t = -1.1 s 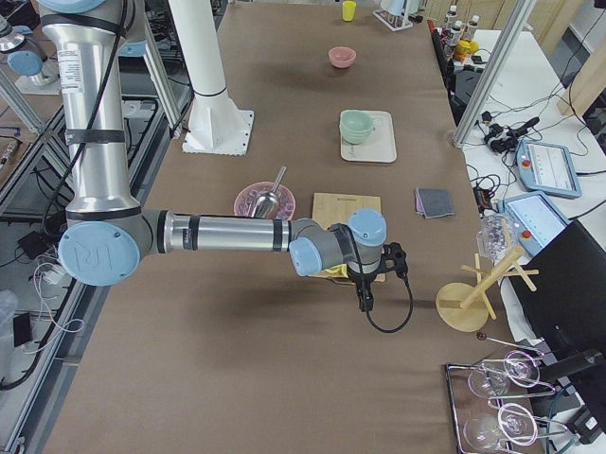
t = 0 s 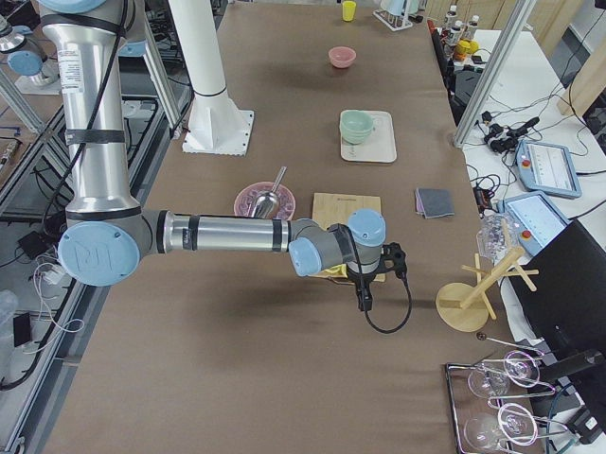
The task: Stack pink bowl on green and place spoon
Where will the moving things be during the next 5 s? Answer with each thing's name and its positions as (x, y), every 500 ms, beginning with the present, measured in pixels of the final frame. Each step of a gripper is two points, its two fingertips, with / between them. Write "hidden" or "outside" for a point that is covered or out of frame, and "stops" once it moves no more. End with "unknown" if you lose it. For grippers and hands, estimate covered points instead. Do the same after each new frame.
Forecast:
small pink bowl: (342, 57) (342, 57) (342, 57) (342, 57) (342, 57) (342, 57) (343, 57) (349, 60) (354, 71) (359, 82) (356, 95)
white spoon: hidden hidden hidden hidden (352, 229) (352, 229) (352, 229) (352, 229) (352, 229) (352, 229) (362, 217)
left gripper: outside (339, 8)/(339, 5) (340, 19)/(340, 16) (340, 32)/(340, 29) (341, 44)/(341, 40) (343, 49)/(343, 45) (346, 52)/(346, 49) (350, 55)/(350, 52) (354, 64)/(354, 62) (359, 76)/(359, 73) (355, 88)/(355, 85)
right gripper: (365, 311)/(365, 305) (366, 305)/(367, 299) (368, 287)/(368, 280) (369, 267)/(369, 261) (370, 249)/(370, 243) (368, 244)/(369, 238) (366, 240)/(367, 234) (362, 237)/(363, 231) (358, 235)/(359, 230) (354, 234)/(355, 228) (364, 222)/(364, 217)

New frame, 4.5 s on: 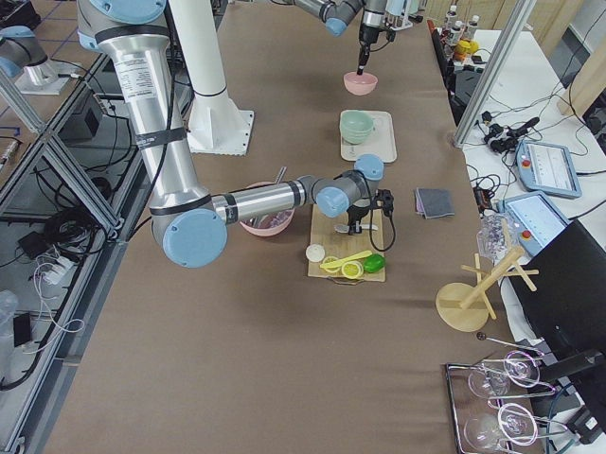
small pink bowl: (360, 83) (356, 96) (354, 106) (356, 112) (359, 118) stops
white spoon: (352, 229) (363, 216) (370, 196) (368, 160) (366, 125) (365, 120) stops
left gripper: (359, 77)/(359, 74) (355, 89)/(355, 86) (352, 95)/(352, 92) (351, 89)/(351, 85) (350, 82)/(350, 78) (352, 74)/(352, 69) (354, 65)/(354, 61) (357, 56)/(357, 52) (355, 40)/(355, 37) (353, 24)/(353, 20) (351, 7)/(351, 4)
right gripper: (354, 234)/(355, 228) (364, 221)/(365, 216) (370, 200)/(370, 196) (365, 165)/(366, 160) (361, 129)/(362, 125) (368, 151)/(369, 146) (377, 180)/(378, 175) (385, 209)/(386, 204) (392, 234)/(393, 228) (400, 257)/(401, 251) (407, 281)/(408, 274)

